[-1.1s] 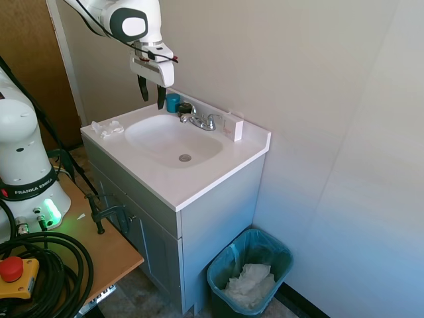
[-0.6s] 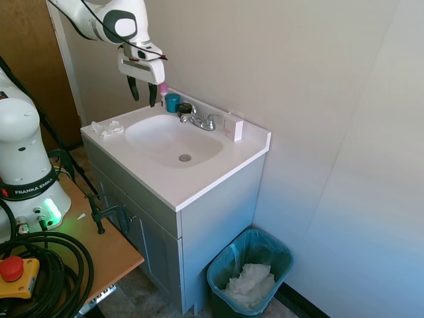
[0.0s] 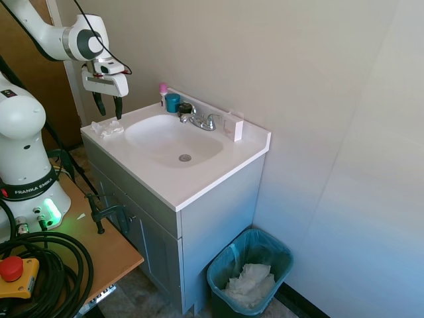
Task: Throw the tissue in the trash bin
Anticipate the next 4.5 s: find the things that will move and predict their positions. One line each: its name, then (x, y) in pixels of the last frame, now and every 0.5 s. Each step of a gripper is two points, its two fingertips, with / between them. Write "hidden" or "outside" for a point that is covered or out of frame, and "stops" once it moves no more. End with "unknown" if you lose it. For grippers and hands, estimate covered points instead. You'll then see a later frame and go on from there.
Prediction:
crumpled white tissue: (107, 129) (108, 129) (110, 129) (114, 129) (126, 116) (165, 88) (234, 104) (262, 153) (261, 200) (252, 246)
robot gripper: (104, 115)/(119, 119) (102, 130)/(117, 134) (106, 131)/(117, 134) (112, 130)/(117, 133) (125, 117)/(128, 118) (165, 88)/(167, 90) (234, 105)/(235, 106) (261, 152)/(262, 154) (266, 167)/(268, 172) (266, 166)/(269, 175)

